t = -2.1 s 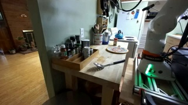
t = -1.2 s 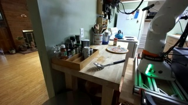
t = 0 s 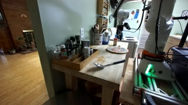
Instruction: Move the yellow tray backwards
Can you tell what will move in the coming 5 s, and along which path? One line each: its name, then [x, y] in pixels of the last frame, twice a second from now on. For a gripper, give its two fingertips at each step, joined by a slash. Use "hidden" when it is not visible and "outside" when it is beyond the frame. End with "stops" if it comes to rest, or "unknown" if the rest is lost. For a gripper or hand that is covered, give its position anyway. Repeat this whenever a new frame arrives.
gripper: [121, 40]/[118, 38] [120, 40]/[118, 38] [124, 42]/[122, 40] [127, 45]/[125, 43] [127, 47]/[126, 44] [126, 47]/[125, 43] [126, 47]/[125, 43] [126, 49]/[125, 45] [127, 49]/[126, 44] [125, 49]/[124, 44] [123, 49]/[122, 43]

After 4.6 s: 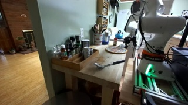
round patterned tray with yellow rim: [116, 50] [114, 50] [113, 50] [112, 50] [113, 49] [114, 48] [114, 46] [111, 44] [107, 41] [104, 41] [101, 42]
gripper: [124, 49]/[124, 43] [122, 49]/[121, 43] [120, 49]/[120, 46] [120, 47]/[120, 47] [122, 45]/[122, 45] [122, 44]/[122, 43] [121, 43]/[121, 42] [119, 41]/[119, 41] [116, 39]/[116, 39] [114, 39]/[114, 39] [110, 40]/[110, 39]

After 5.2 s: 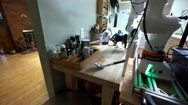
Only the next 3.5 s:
round patterned tray with yellow rim: [100, 42] [99, 43] [98, 43] [97, 44] [97, 46] [97, 46] stops
gripper: [109, 40]/[109, 39] [106, 41]/[106, 41] [105, 42]/[105, 41] [105, 43]/[105, 41] [106, 44]/[105, 39] [106, 46]/[104, 40] [106, 47]/[103, 42] [111, 45]/[107, 41]

